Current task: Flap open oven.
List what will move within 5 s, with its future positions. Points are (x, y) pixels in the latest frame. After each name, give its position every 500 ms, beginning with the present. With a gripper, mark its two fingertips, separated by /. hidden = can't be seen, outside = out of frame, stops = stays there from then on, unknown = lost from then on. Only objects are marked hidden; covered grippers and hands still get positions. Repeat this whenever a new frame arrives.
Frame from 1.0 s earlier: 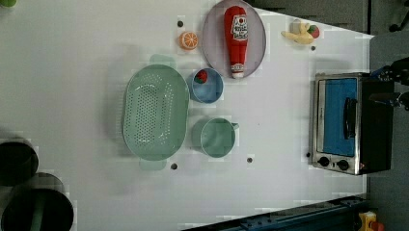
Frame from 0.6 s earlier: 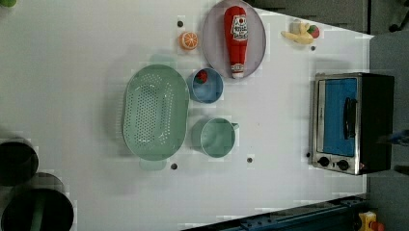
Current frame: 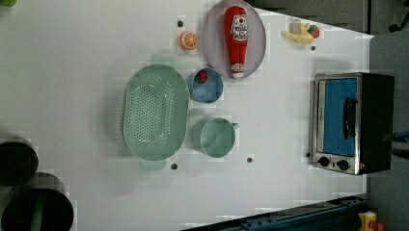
blue oven door with black handle: (340, 117) (340, 117) (340, 117) (340, 117) (340, 117) (340, 117) (340, 117) (334, 117) (327, 117) (314, 117) (304, 116)
robot gripper: (383, 138)/(390, 151) (377, 141)/(380, 147) (380, 137)/(382, 141) (372, 130)/(373, 134) (364, 124)/(364, 127) (355, 121)/(355, 125) (352, 120)/(352, 123) (340, 119)/(340, 122) (327, 117)/(327, 121) (309, 117)/(309, 121) (294, 118)/(294, 122)

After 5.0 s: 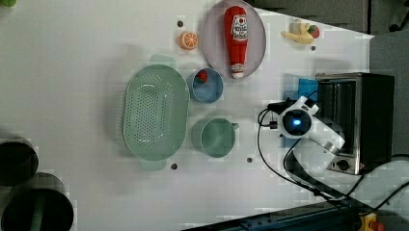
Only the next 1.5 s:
robot gripper: (294, 118)/(294, 122) (290, 114)/(290, 117) (300, 101)/(300, 105) (343, 107)/(344, 112)

